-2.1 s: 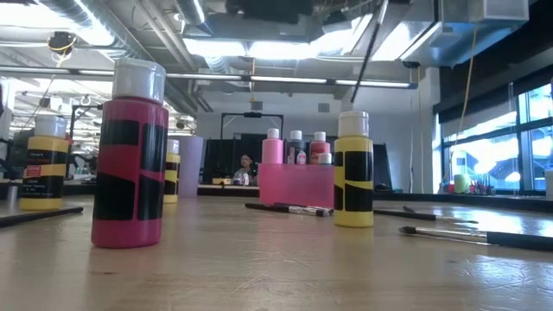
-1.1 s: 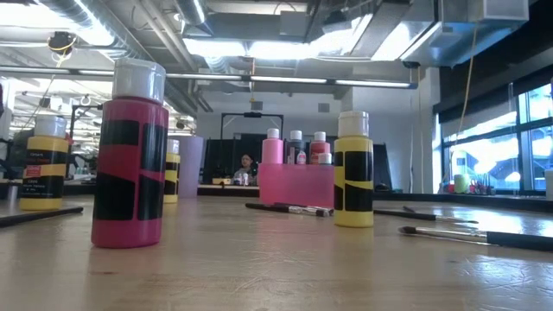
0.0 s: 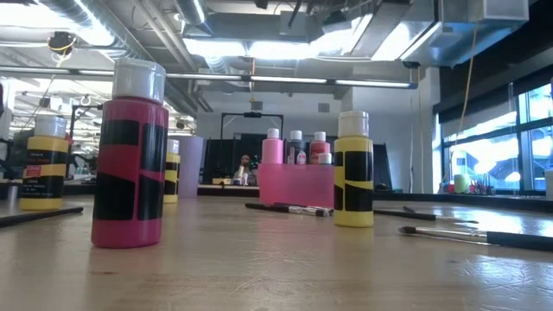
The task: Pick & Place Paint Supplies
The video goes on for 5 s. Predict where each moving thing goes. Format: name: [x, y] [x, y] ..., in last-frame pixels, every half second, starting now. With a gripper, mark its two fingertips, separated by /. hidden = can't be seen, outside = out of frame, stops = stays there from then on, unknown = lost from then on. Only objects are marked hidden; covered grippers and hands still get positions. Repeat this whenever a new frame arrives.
thin black paintbrush: [299, 3] [305, 3] [310, 4] [310, 5] [295, 8] [238, 18] [207, 40] [191, 61] [178, 76] [186, 100] [188, 116]
robot's left gripper: outside outside outside outside outside [257, 12]/[258, 12] [224, 37]/[224, 37] [184, 50]/[185, 49] [186, 70]/[187, 70] [195, 91]/[196, 91] [197, 103]/[198, 103]
robot's right gripper: outside outside outside outside outside outside [361, 41]/[368, 36] [367, 58]/[374, 53] [368, 67]/[375, 62] stops

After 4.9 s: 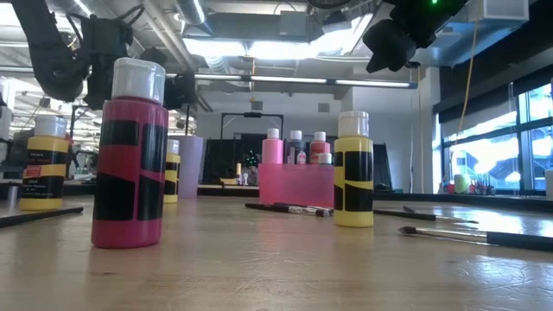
thin black paintbrush: [188, 114] [188, 122] [188, 127] hidden hidden hidden hidden hidden hidden hidden hidden
robot's left gripper: [196, 100]/[197, 100] [197, 110]/[198, 110] [196, 111]/[198, 110] [195, 113]/[199, 112] [197, 85]/[209, 81] [215, 40]/[215, 28] [211, 87]/[202, 72] [198, 124]/[194, 116] [184, 149]/[182, 145] [180, 154]/[178, 150] [179, 154]/[178, 153]

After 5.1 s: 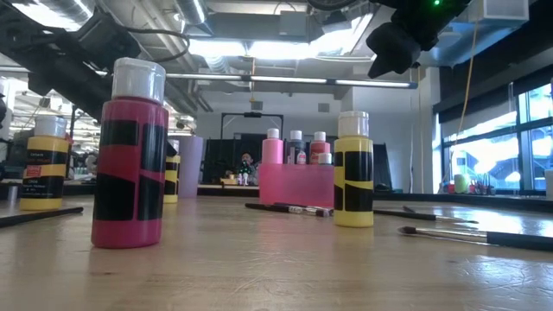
yellow paint bottle with black tape: [168, 172] [182, 153] [196, 133] [224, 90] [259, 98] [270, 143] [270, 165] [271, 177] stops
robot's left gripper: [178, 156]/[177, 154] [179, 153]/[180, 152] [197, 126]/[198, 123] [227, 63]/[229, 59] [262, 85]/[266, 82] [273, 127]/[277, 126] [274, 149]/[278, 148] [274, 161]/[278, 161] stops
robot's right gripper: [369, 75]/[376, 70] [369, 75]/[376, 70] [369, 75]/[376, 70] [368, 77]/[375, 71] [368, 77]/[375, 72] [368, 77]/[375, 72] [368, 77]/[375, 72] [371, 91]/[378, 84] stops

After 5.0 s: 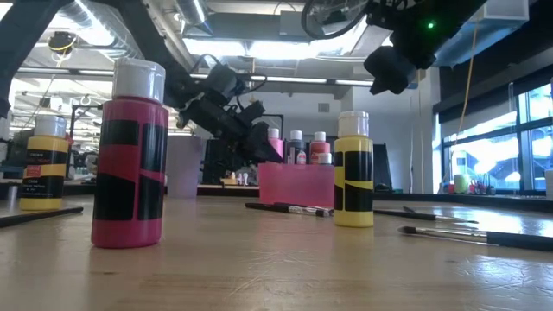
robot's left gripper: [274, 160]/[282, 159] [267, 138]/[275, 136] [245, 124]/[249, 120] [266, 99]/[252, 96] [299, 120]/[288, 122] [318, 157]/[307, 165] [323, 182]/[306, 194] [319, 186]/[308, 198] [325, 181]/[314, 193] [330, 204]/[319, 218] [319, 219]/[311, 229]
robot's right gripper: [371, 92]/[378, 85] [372, 93]/[378, 86] [372, 93]/[378, 87] [371, 92]/[378, 86] [367, 88]/[374, 82] [363, 86]/[370, 80] [345, 61]/[352, 57] [336, 48]/[342, 46] stops

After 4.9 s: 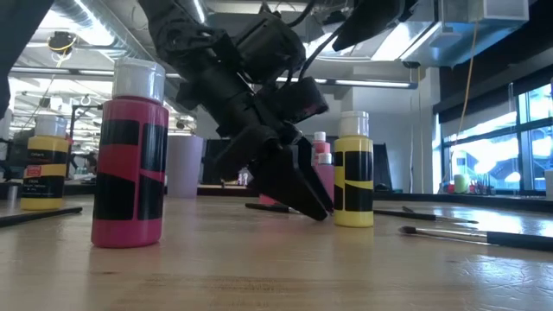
black paintbrush with silver ferrule: [286, 210] [287, 210] [288, 210] [289, 210] [283, 206] [276, 203] [266, 192] [249, 143] [234, 89] [209, 72] [193, 71]
robot's left gripper: [325, 216]/[316, 226] [317, 222]/[309, 231] [313, 225]/[308, 230] [312, 225]/[307, 230] [311, 236]/[308, 239] [310, 238]/[310, 238] [311, 215]/[311, 215] [314, 160]/[314, 160] [291, 51]/[291, 51] [232, 15]/[232, 15] [212, 45]/[212, 45]
robot's right gripper: [334, 47]/[340, 46] [334, 47]/[340, 46] [334, 47]/[340, 46] [334, 47]/[340, 46] [334, 48]/[339, 47] [334, 48]/[339, 47] [334, 49]/[340, 48] [336, 47]/[341, 46] [357, 29]/[363, 26] [377, 35]/[384, 31] [370, 43]/[379, 38]

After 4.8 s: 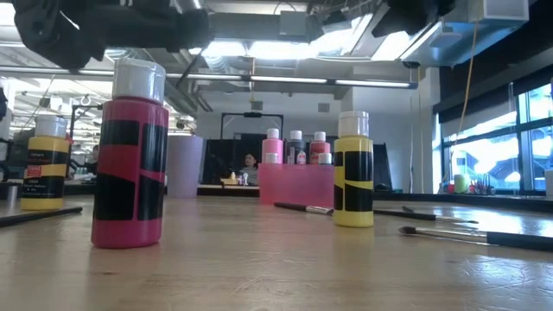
black paintbrush with silver ferrule: [194, 62] [193, 84] [192, 107] [191, 124] [192, 130] [192, 130] hidden hidden hidden hidden hidden
robot's left gripper: [215, 33]/[215, 33] [207, 66]/[207, 66] [203, 85]/[203, 85] [206, 104]/[206, 104] [207, 106]/[207, 106] [207, 106]/[207, 106] [207, 105]/[212, 107] [215, 88]/[225, 90] [233, 60]/[237, 55] [211, 81]/[203, 65] [208, 34]/[189, 11]
robot's right gripper: [373, 34]/[381, 29] [374, 65]/[382, 59] [372, 72]/[381, 67] [367, 74]/[375, 68] [367, 76]/[376, 70] [367, 76]/[376, 70] [367, 77]/[376, 71] [368, 77]/[376, 71] [370, 80]/[378, 74] [370, 82]/[378, 76] [370, 87]/[377, 81]

